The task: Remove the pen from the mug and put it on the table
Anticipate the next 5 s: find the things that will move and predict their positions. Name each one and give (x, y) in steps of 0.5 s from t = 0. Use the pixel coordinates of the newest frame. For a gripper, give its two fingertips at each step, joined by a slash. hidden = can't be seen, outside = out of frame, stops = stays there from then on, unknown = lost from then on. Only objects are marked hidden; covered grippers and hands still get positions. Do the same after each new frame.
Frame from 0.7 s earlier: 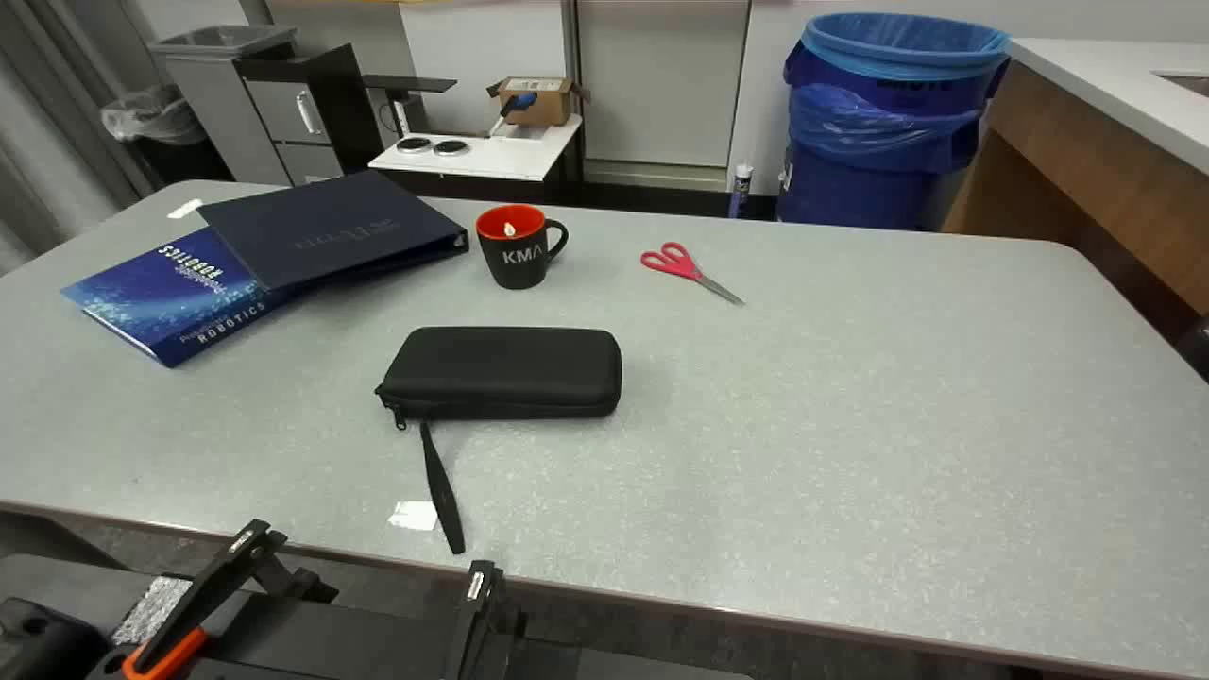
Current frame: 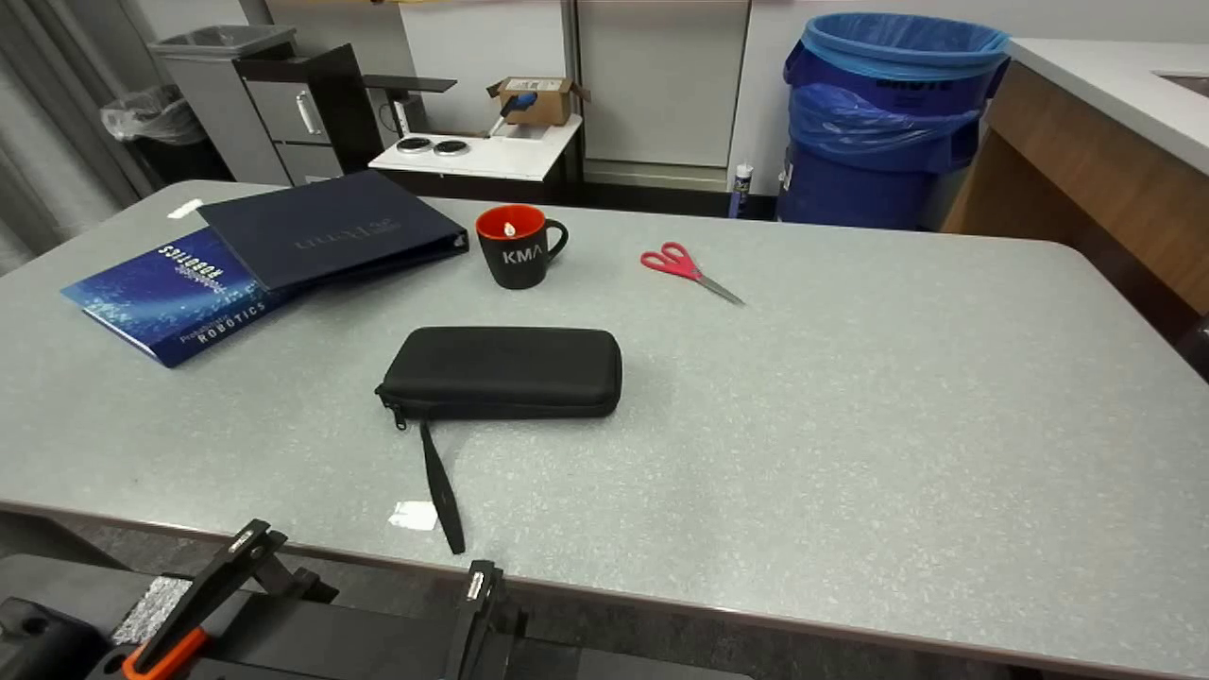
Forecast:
gray pen with white tip: (514, 246) (514, 246) (514, 246) (514, 246) (514, 246) (514, 246) (514, 246) (514, 246) (514, 244) (513, 219) (491, 206)
gripper: outside (590, 42)/(500, 62) (584, 47)/(495, 67) (529, 134)/(450, 144) (518, 182)/(444, 187) (535, 192)/(461, 198) (547, 224)/(475, 228) (538, 234)/(489, 236) (516, 237)/(506, 238) (513, 218)/(503, 218) (493, 205)/(482, 207)

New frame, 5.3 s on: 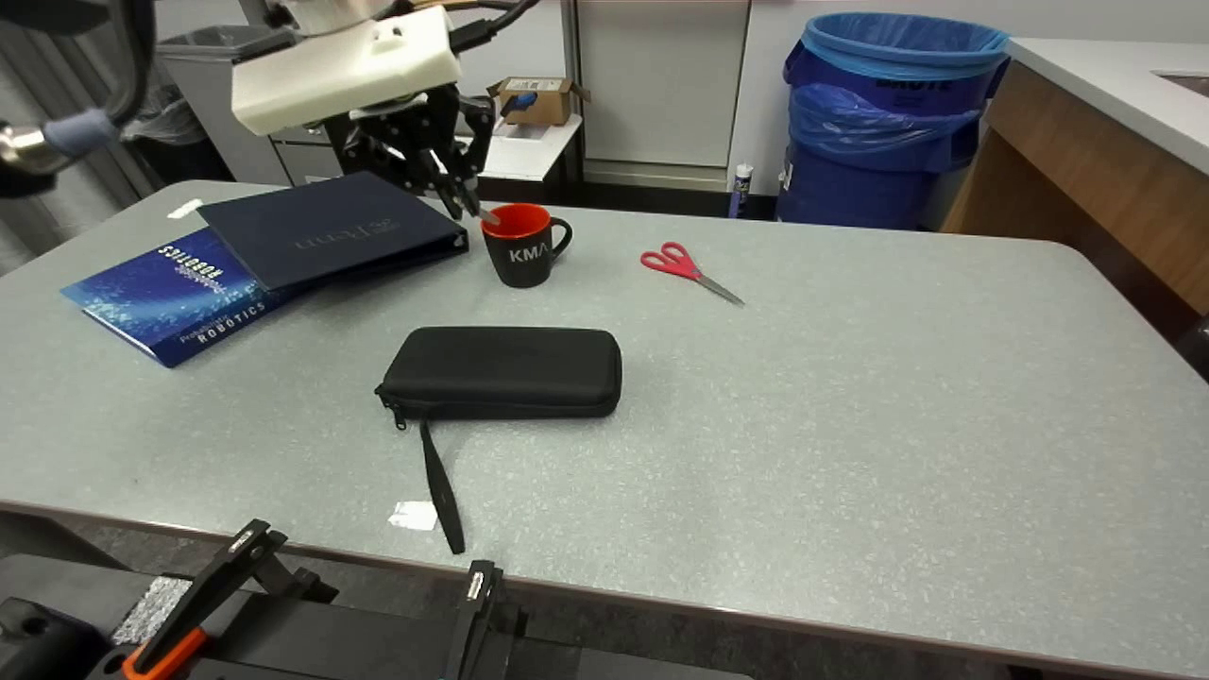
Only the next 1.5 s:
gray pen with white tip: (474, 206) (432, 237) (420, 279) (416, 301)
gripper: (472, 209)/(460, 212) (420, 238)/(409, 242) (425, 283)/(416, 285) (424, 290)/(378, 300)

